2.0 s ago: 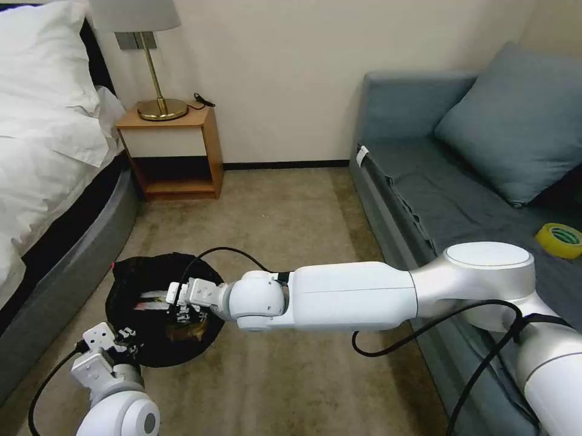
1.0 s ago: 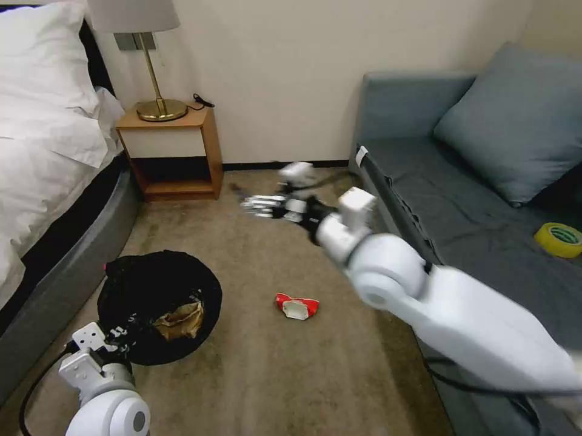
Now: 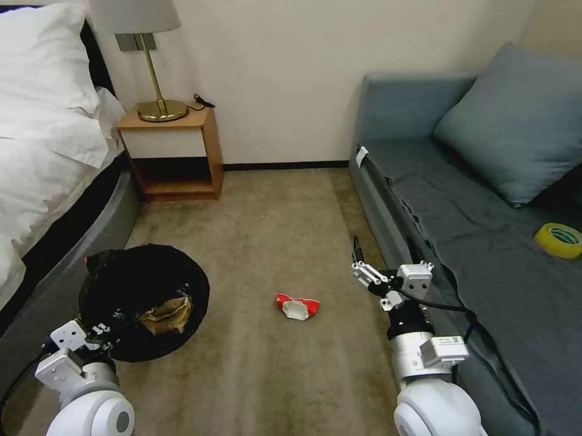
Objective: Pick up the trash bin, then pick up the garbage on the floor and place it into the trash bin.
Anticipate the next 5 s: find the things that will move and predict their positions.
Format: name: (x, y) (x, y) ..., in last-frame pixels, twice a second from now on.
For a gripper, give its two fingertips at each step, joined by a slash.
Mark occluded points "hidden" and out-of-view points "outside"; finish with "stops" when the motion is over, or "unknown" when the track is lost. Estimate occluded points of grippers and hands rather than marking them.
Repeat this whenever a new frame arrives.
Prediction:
trash bin with black liner: (144, 303) (142, 303) (143, 304) (143, 305) (149, 307) (151, 310) (151, 312) (150, 314) (149, 314) (149, 314) (153, 312)
crushed red and white paper cup: (297, 306) (298, 312) (298, 333) (299, 342) (299, 343) (299, 344) (299, 344) (299, 343) (298, 339) (298, 333) (281, 300)
robot's left gripper: (94, 322)/(95, 321) (92, 322)/(93, 321) (93, 323)/(94, 322) (92, 323)/(93, 323) (101, 325)/(102, 325) (103, 327)/(104, 326) (104, 328)/(105, 328) (101, 331)/(102, 331) (100, 332)/(101, 331) (101, 331)/(102, 331) (105, 328)/(106, 327)
robot's right gripper: (407, 241)/(357, 241) (397, 239)/(348, 241) (392, 237)/(344, 241) (356, 232)/(317, 246) (324, 271)/(299, 293) (317, 309)/(300, 335) (317, 320)/(301, 347) (310, 326)/(296, 352) (309, 331)/(300, 348) (306, 337)/(305, 339) (294, 312)/(294, 312)

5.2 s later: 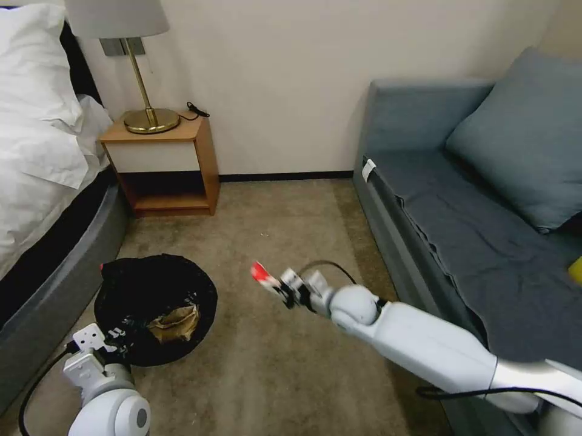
trash bin with black liner: (156, 310) (159, 308) (164, 307) (169, 308) (179, 320) (181, 328) stops
crushed red and white paper cup: (269, 280) (192, 283) (163, 287) (177, 316) (195, 328) (198, 333) (194, 328) stops
robot's left gripper: (108, 326)/(109, 326) (113, 324)/(114, 324) (116, 322)/(117, 322) (124, 324)/(125, 323) (140, 340)/(140, 339) (147, 355)/(147, 354) (135, 348)/(145, 338) (107, 315)/(142, 295) (123, 280)/(168, 270) (135, 276)/(181, 271) (144, 281)/(190, 279)
robot's right gripper: (272, 283)/(272, 283) (179, 279)/(178, 279) (183, 297)/(182, 299) (182, 285)/(167, 306) (194, 241)/(163, 275) (205, 232)/(173, 264) (216, 230)/(184, 260) (247, 215)/(212, 238) (368, 167)/(325, 174) (460, 216)/(406, 210) (457, 240)/(403, 233)

